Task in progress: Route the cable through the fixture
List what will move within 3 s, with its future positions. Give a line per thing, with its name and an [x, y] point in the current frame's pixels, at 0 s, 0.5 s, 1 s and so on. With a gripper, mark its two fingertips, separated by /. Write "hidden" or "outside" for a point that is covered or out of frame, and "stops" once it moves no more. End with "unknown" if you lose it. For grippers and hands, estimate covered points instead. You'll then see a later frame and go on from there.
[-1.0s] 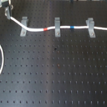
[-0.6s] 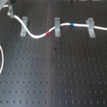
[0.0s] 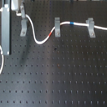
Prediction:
white cable: [44, 42] [43, 40] [43, 38] [43, 36] [43, 34] [44, 34] [45, 34]
robot gripper: [24, 17]/[24, 15] [22, 17]/[22, 15] [20, 17]/[20, 14] [18, 17]/[18, 14] [15, 17]/[16, 14] [18, 22]/[18, 20] [19, 26]/[20, 23]

